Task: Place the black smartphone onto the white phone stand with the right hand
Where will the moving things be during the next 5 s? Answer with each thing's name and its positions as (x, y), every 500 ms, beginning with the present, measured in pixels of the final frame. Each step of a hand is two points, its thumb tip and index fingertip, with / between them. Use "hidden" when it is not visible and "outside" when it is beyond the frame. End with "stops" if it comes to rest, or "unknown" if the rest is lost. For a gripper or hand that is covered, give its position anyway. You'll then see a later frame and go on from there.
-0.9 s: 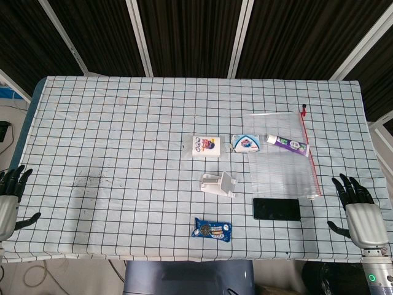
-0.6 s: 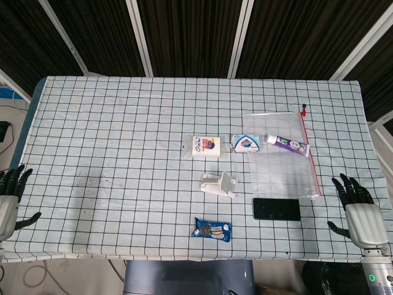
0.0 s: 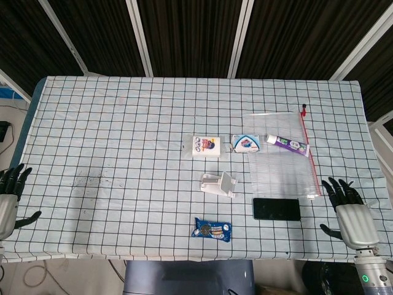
black smartphone: (277, 209) (277, 209) (277, 209) (277, 209) (277, 209) (276, 209) (277, 209) (277, 208) (276, 208) (271, 196) (255, 178)
right robot hand: (321, 225)/(322, 181) (289, 226)/(283, 186) (278, 225)/(272, 187) (273, 225)/(268, 189) (273, 223)/(269, 189) (271, 221)/(268, 191) (271, 220)/(269, 192) (271, 219)/(270, 195) (270, 219)/(268, 195) (266, 207)/(268, 183) (250, 191)/(255, 166)

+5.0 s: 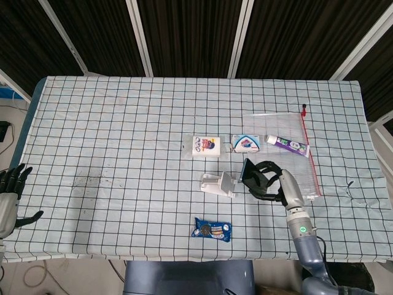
black smartphone: (255, 178) (238, 174) (231, 175) (227, 176) (226, 177) (226, 177) (226, 177) (225, 178) (224, 179) stops
right robot hand: (250, 191)/(255, 166) (233, 187)/(238, 163) (227, 186)/(232, 163) (222, 187)/(228, 165) (222, 188)/(227, 166) (222, 188)/(227, 166) (222, 188)/(227, 166) (236, 192)/(240, 167) (269, 199)/(274, 166) (302, 205)/(307, 165) (322, 208)/(327, 165)

